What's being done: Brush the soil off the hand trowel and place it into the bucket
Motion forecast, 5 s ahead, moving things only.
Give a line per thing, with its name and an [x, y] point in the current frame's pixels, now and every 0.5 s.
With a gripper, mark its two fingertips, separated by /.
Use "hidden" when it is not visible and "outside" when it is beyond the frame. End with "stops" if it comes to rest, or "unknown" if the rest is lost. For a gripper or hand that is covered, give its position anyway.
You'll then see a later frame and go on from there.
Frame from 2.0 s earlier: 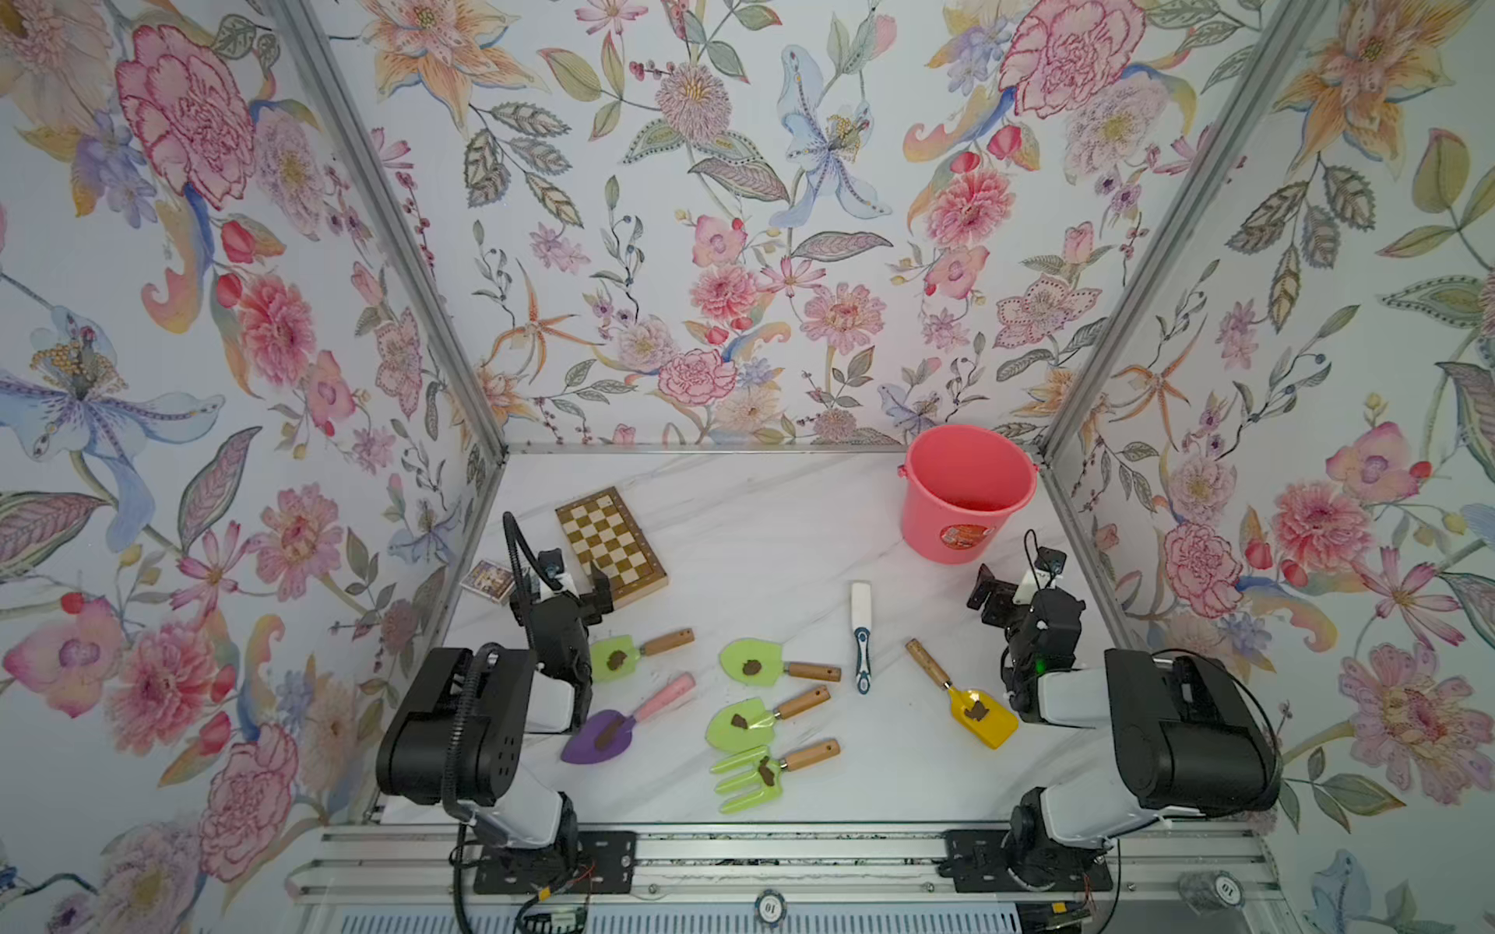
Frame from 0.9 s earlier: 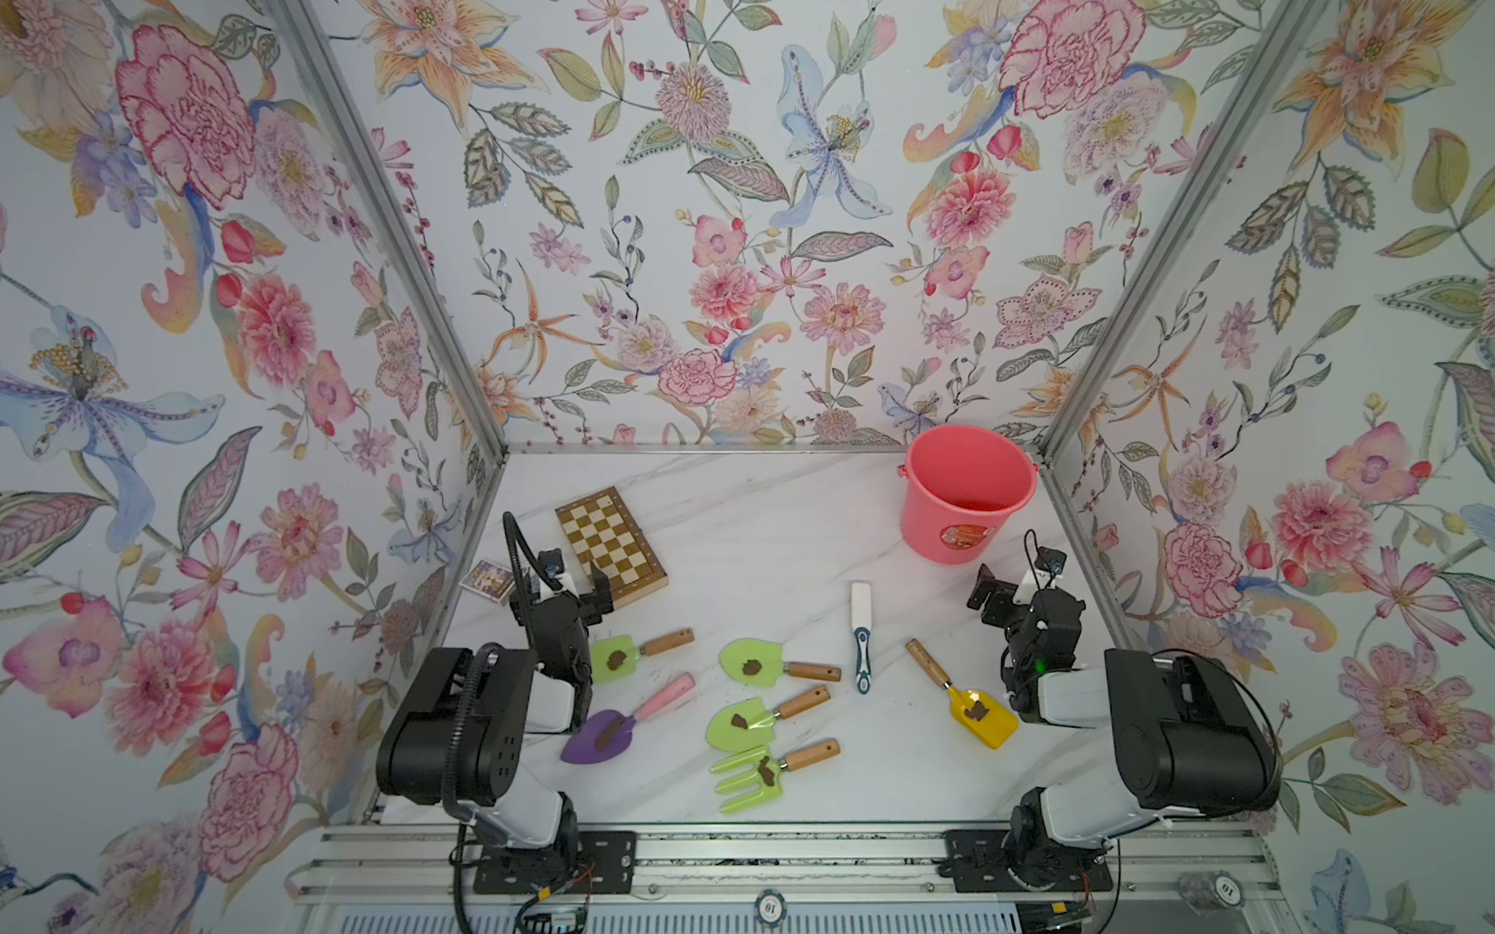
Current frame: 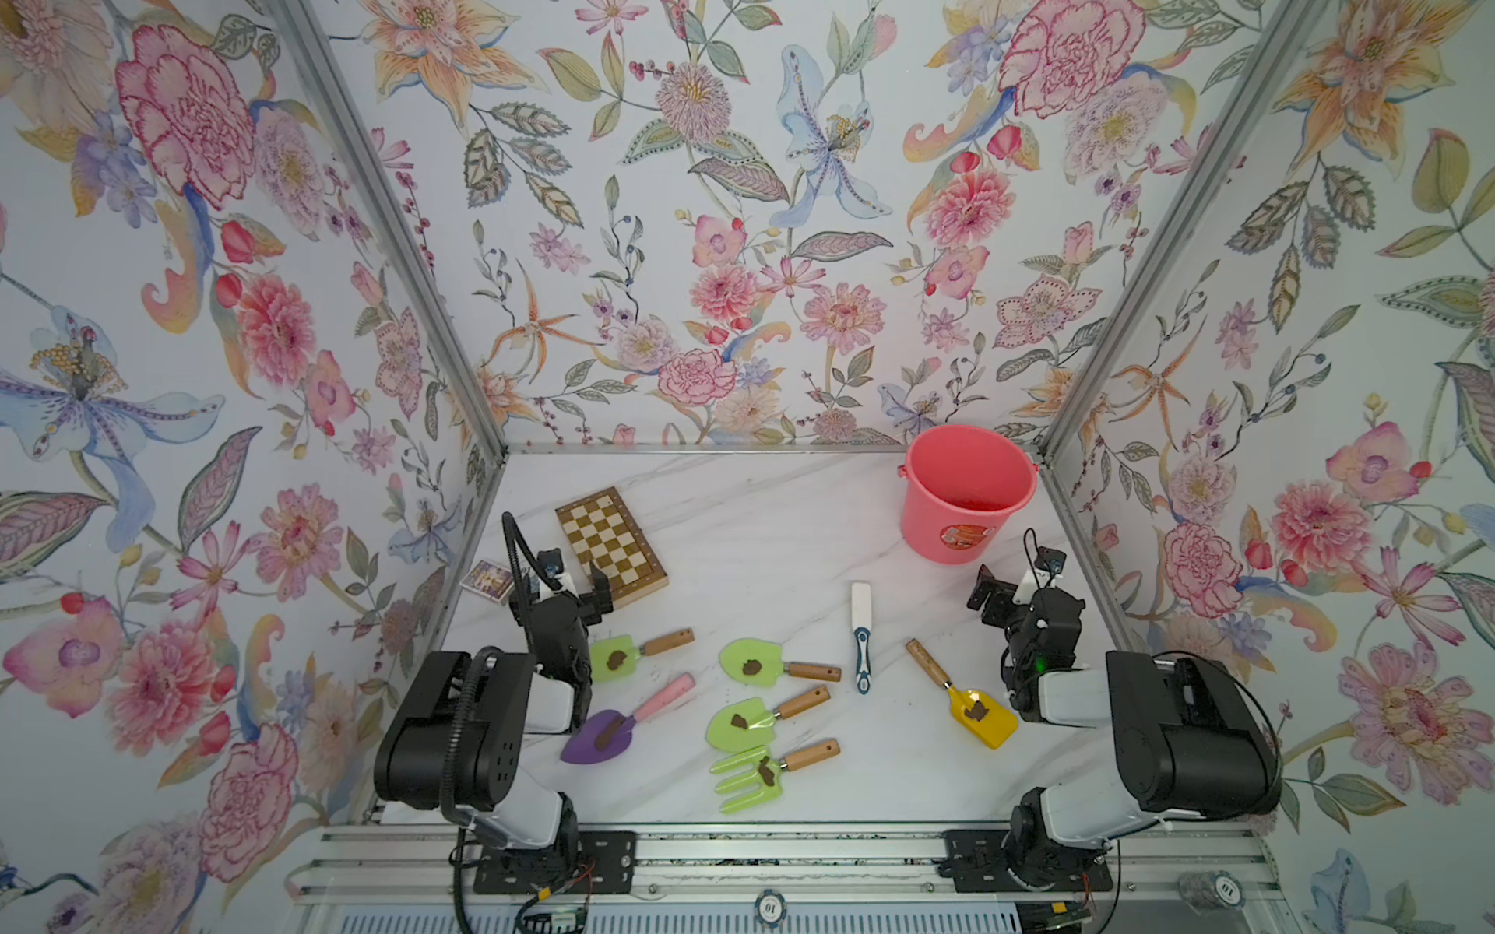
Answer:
white brush with blue handle: [862, 635] [862, 635] [862, 635] [862, 635] [862, 635] [862, 635] [862, 635] [860, 637] [862, 628] [876, 574] [877, 569]
robot's left gripper: [529, 576]/[589, 565] [540, 494]/[602, 479] [660, 501]/[705, 477] [695, 509]/[745, 492] [773, 573]/[827, 581] [730, 564]/[790, 566] [697, 578]/[759, 576] [718, 578]/[778, 580] [728, 575]/[785, 578] [785, 582]/[837, 597] [830, 582]/[880, 603]
robot's right gripper: [983, 569]/[1041, 583] [972, 497]/[1024, 519] [802, 485]/[845, 504] [923, 511]/[964, 553] [954, 563]/[1007, 606] [863, 609]/[916, 622] [840, 601]/[878, 607] [836, 613]/[863, 616] [852, 604]/[871, 608] [871, 538]/[889, 546] [866, 544]/[883, 552]

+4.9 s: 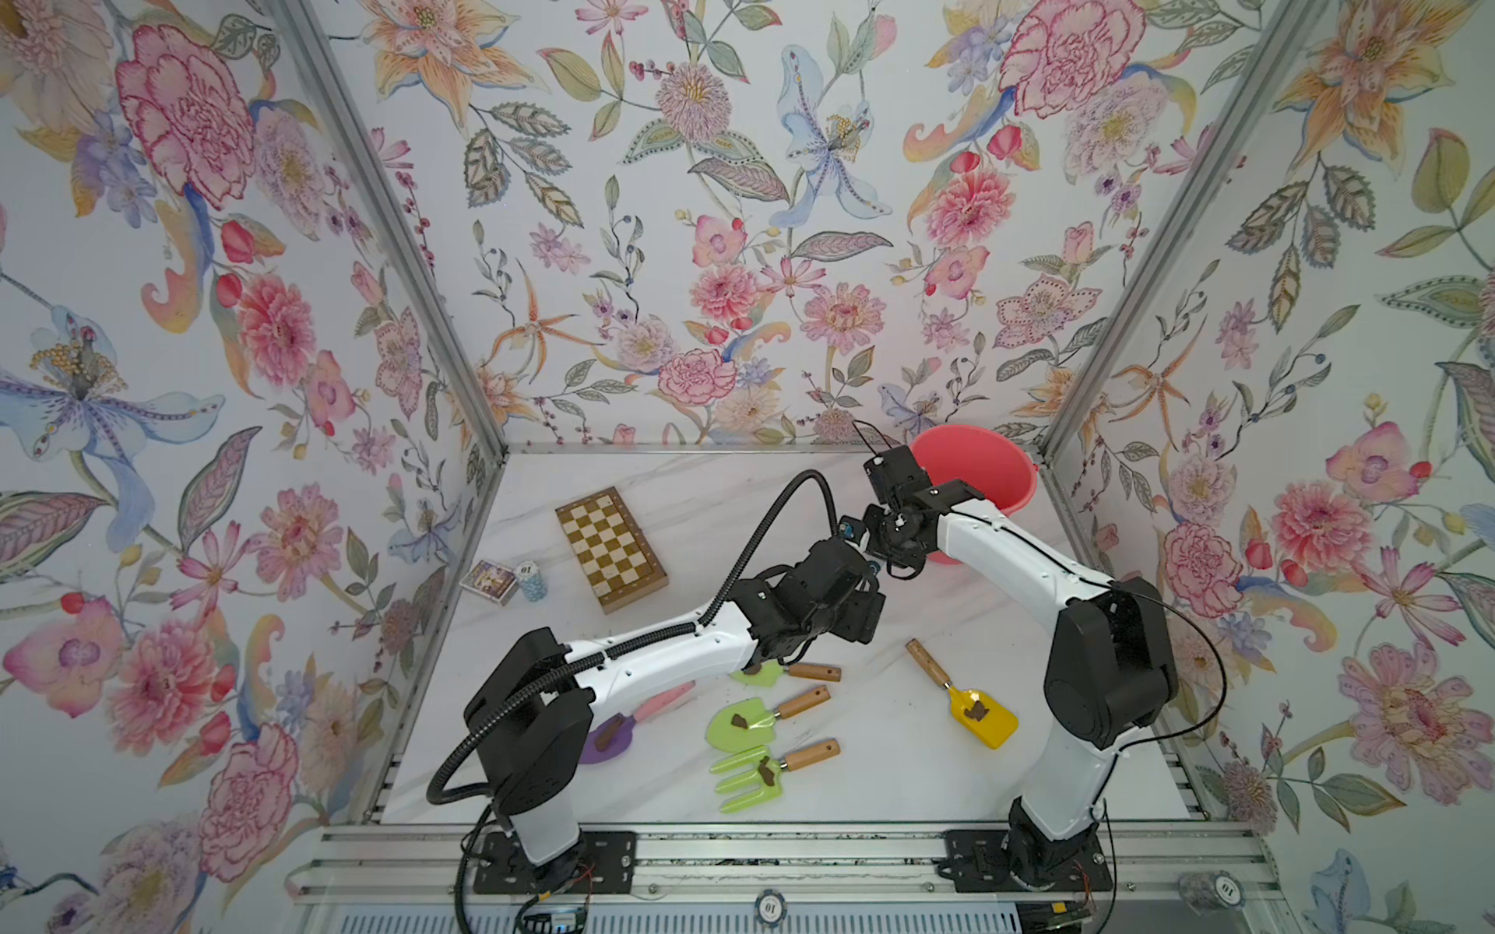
white brush with blue handle: [878, 565] [871, 586] [866, 581] [859, 577] [844, 577] hidden hidden [785, 588] stops
robot's left gripper: [830, 584]/[880, 604] [804, 588]/[857, 609] [816, 601]/[865, 622] [827, 604]/[852, 616] [826, 611]/[838, 617] [790, 628]/[801, 633] [762, 614]/[792, 627] [770, 585]/[800, 597] [765, 594]/[788, 599] [770, 603]/[789, 607] [768, 610]/[782, 614]
robot's right gripper: [867, 544]/[885, 551] [860, 558]/[878, 563] [846, 560]/[863, 567] [844, 554]/[861, 562] [843, 551]/[861, 562] [836, 566]/[851, 576] [841, 539]/[858, 551] [879, 539]/[900, 555] [917, 558]/[941, 579] [924, 567]/[948, 587] [926, 575]/[950, 595]

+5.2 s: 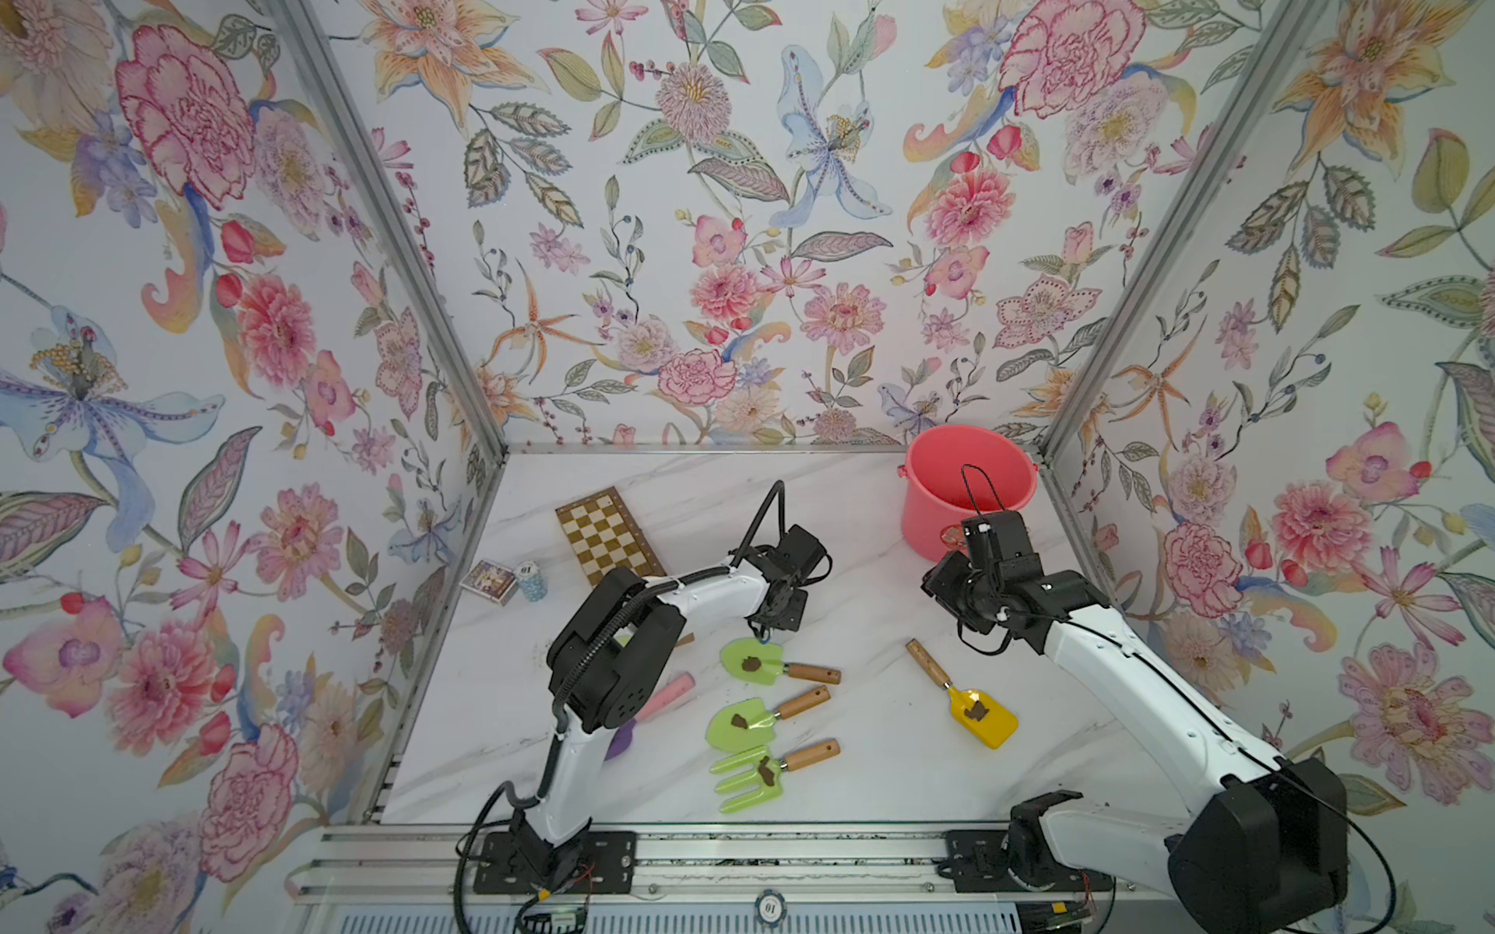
white brush with blue handle: [778, 588] hidden hidden [762, 556] [763, 553] [765, 552] [769, 556] [769, 558] [769, 561] [769, 563] [777, 580]
yellow trowel with wooden handle: [965, 696] [965, 696] [965, 696] [965, 696] [965, 696] [965, 696] [964, 696] [962, 698] [961, 699] [950, 700] [912, 648]
robot's left gripper: [770, 610]/[781, 613] [769, 590]/[780, 594] [764, 560]/[776, 564] [745, 579]/[758, 582] [747, 573]/[760, 576] [757, 579]/[770, 582] [761, 582]/[774, 584] stops
robot's right gripper: [926, 577]/[950, 597] [935, 599]/[966, 621] [885, 618]/[912, 641] [906, 621]/[944, 630] [895, 648]/[930, 644] [904, 658]/[930, 651] [902, 654]/[918, 647] [897, 651]/[914, 644] [900, 653]/[916, 646] [903, 651]/[913, 647] [879, 598]/[890, 596]

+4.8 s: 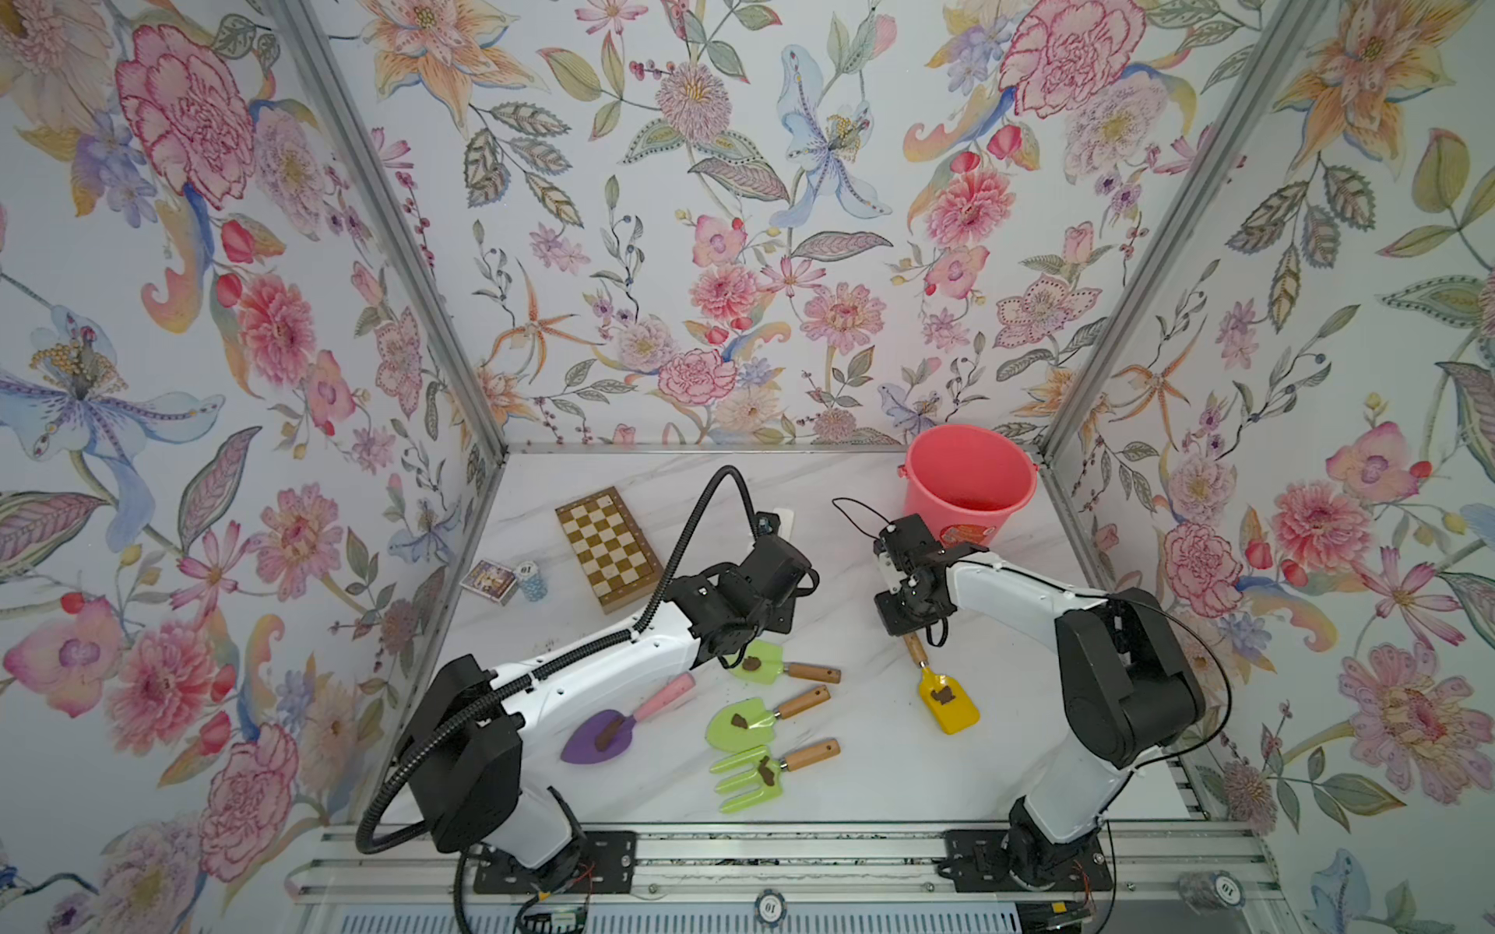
white brush with blue handle: [771, 563] [786, 607] [800, 620] hidden hidden hidden hidden hidden hidden hidden hidden
yellow trowel with wooden handle: [934, 677] [879, 605] [859, 591] [854, 586] [851, 584] [852, 570] [864, 551] [858, 549] [855, 539] [850, 533] [842, 534]
robot's left gripper: [764, 589]/[776, 591] [774, 630]/[785, 636] [787, 619]/[796, 628] [803, 618]/[811, 628] [810, 612]/[817, 622] [815, 619]/[821, 629] [839, 614]/[845, 625] [828, 577]/[834, 587] [826, 614]/[831, 625] [833, 574]/[839, 584] [815, 587]/[820, 597]
robot's right gripper: [892, 623]/[903, 619] [859, 549]/[870, 548] [836, 529]/[848, 527] [828, 526]/[839, 524] [831, 534]/[843, 533] [831, 525]/[842, 524] [850, 495]/[862, 494] [840, 496]/[852, 495] [841, 485]/[854, 483] [839, 474]/[851, 473] [827, 484]/[839, 482]

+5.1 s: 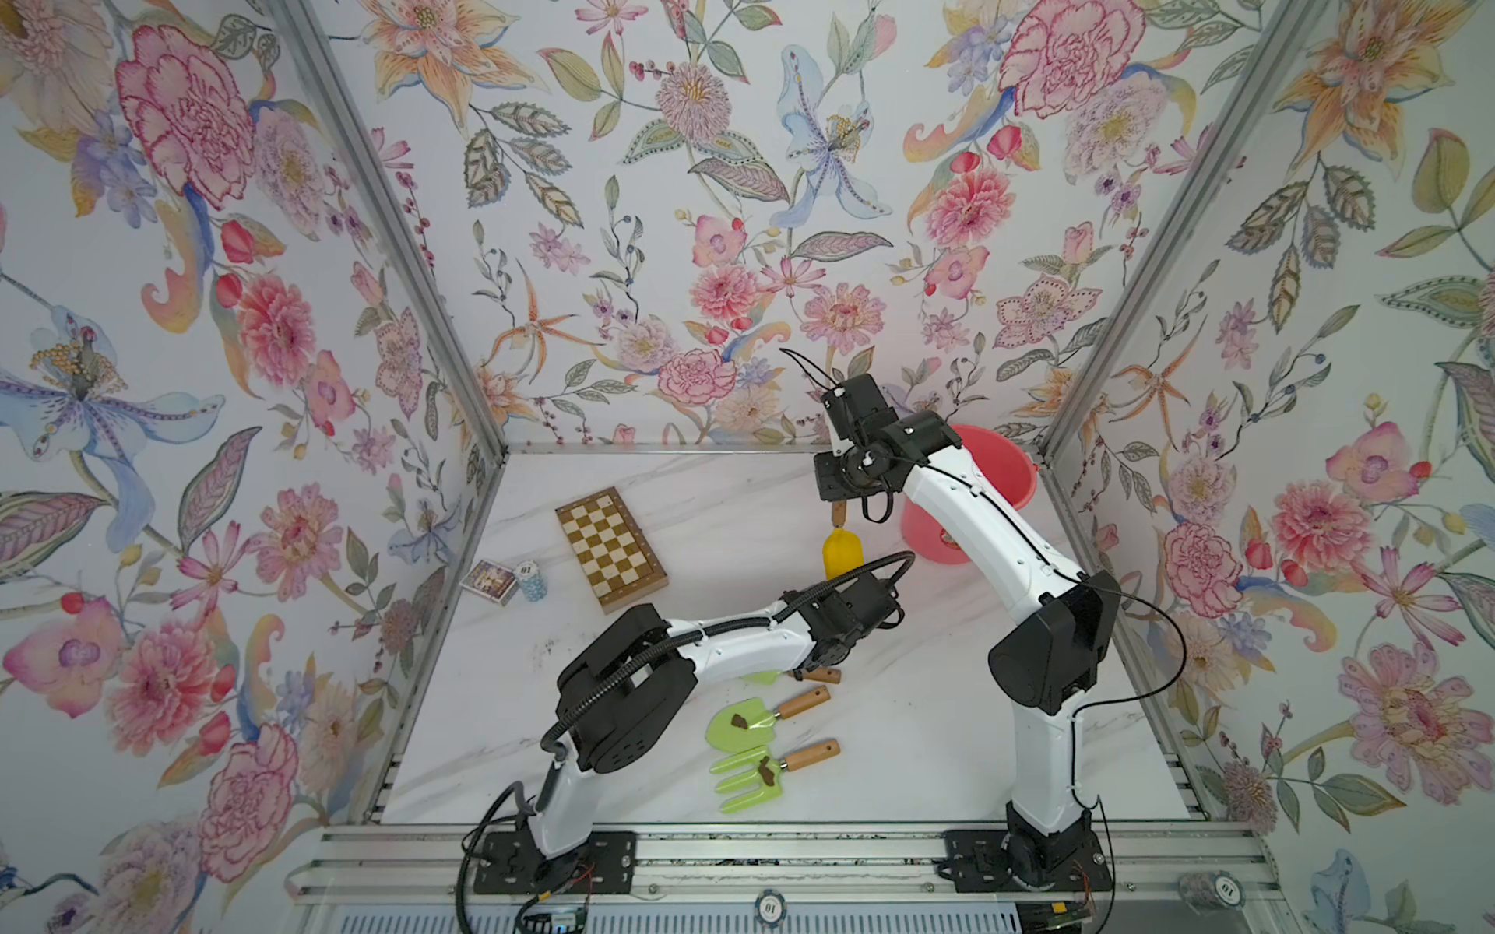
white brush with blue handle: hidden hidden hidden hidden [804, 567] [794, 528] [818, 507] [807, 529] [782, 485] [807, 521] [810, 512]
yellow trowel with wooden handle: [841, 535] [841, 535] [840, 534] [841, 523] [862, 490] [864, 474] [860, 467] [858, 460] [854, 456] [858, 450] [913, 437]
robot's left gripper: [815, 602]/[820, 612] [838, 560]/[845, 571] [807, 572]/[812, 582] [812, 604]/[818, 614] [779, 591]/[789, 598] [792, 553]/[799, 550] [817, 533]/[821, 528] [813, 559]/[817, 553] [780, 501]/[783, 495] [815, 536]/[818, 530] [811, 578]/[816, 573]
robot's right gripper: [829, 482]/[841, 481] [831, 479]/[843, 477] [826, 481]/[839, 479] [837, 468]/[849, 467] [857, 434]/[869, 433] [873, 427]/[883, 422] [870, 427]/[877, 420] [881, 404]/[888, 396] [879, 392]/[885, 384] [855, 390]/[861, 382] [900, 358]/[908, 354]

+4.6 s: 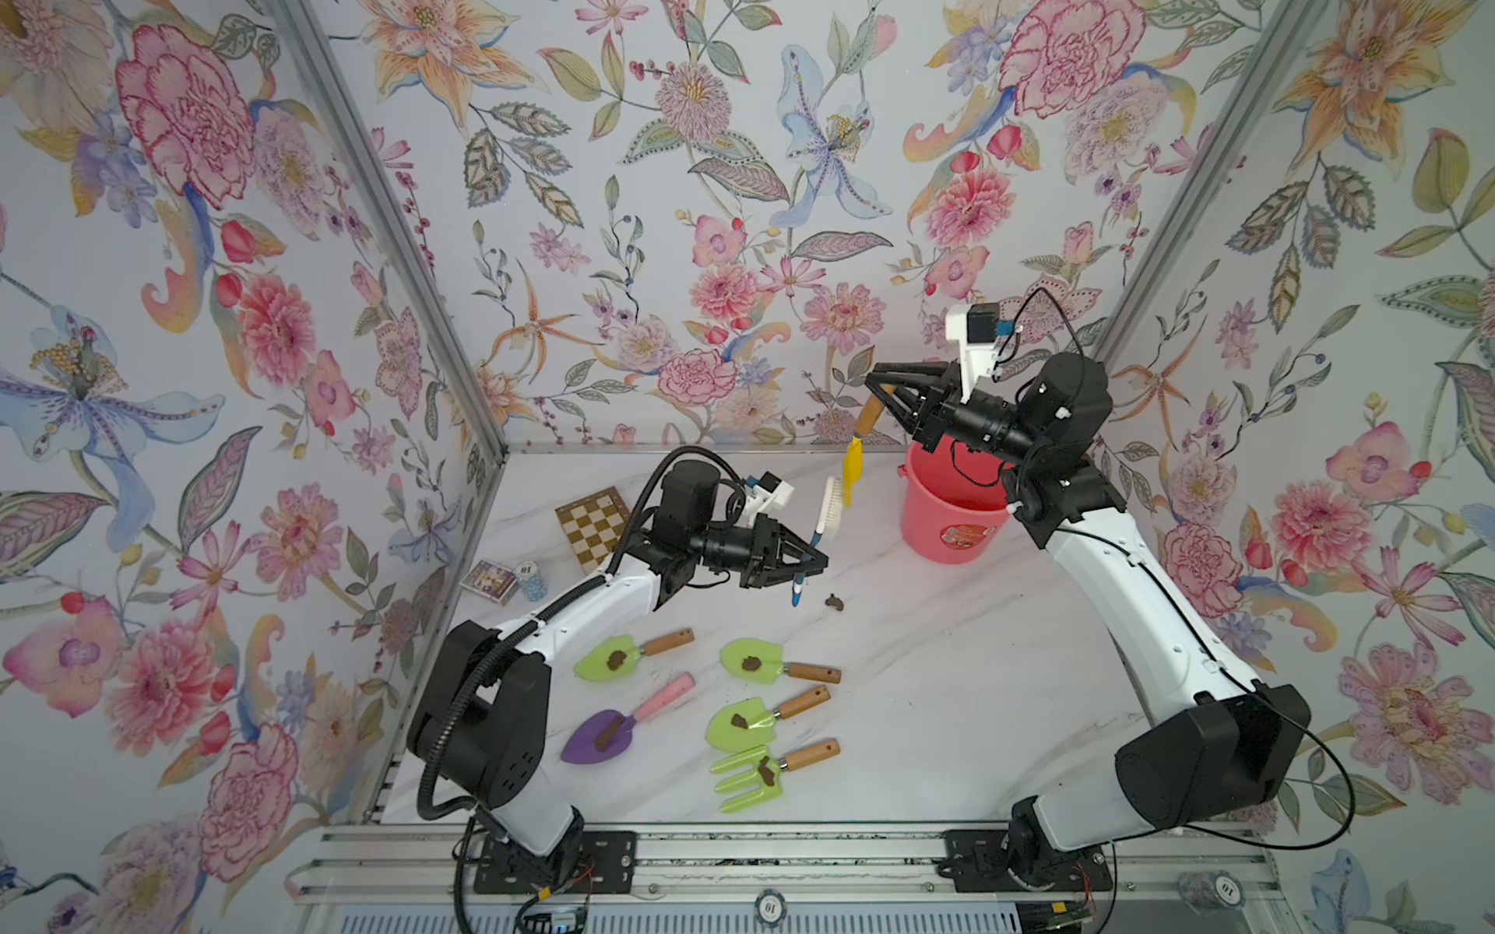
white brush with blue handle: [818, 537] [807, 504] [799, 468] [795, 443] [791, 434] [765, 440] [719, 457] [708, 480] [714, 500] [708, 531] [708, 549]
yellow trowel with wooden handle: [860, 448] [933, 433] [982, 445] [980, 483] [959, 502] stops
robot's left gripper: [821, 567]/[825, 561] [813, 554]/[819, 550] [792, 503]/[802, 503] [794, 458]/[806, 459] [784, 459]/[795, 460] [778, 461]/[789, 460] [716, 486]/[728, 485] [709, 507]/[721, 507] [715, 526]/[726, 527] [708, 561]/[720, 563] [706, 575]/[717, 578]
robot's right gripper: [867, 378]/[873, 371] [933, 354]/[944, 352] [1027, 370]/[1040, 373] [996, 426]/[1008, 429] [948, 445]/[965, 448] [957, 414]/[978, 420] [800, 484]/[826, 496] [800, 499]/[827, 518] [819, 570]/[844, 602] [807, 707]/[836, 735] [819, 732]/[842, 755]

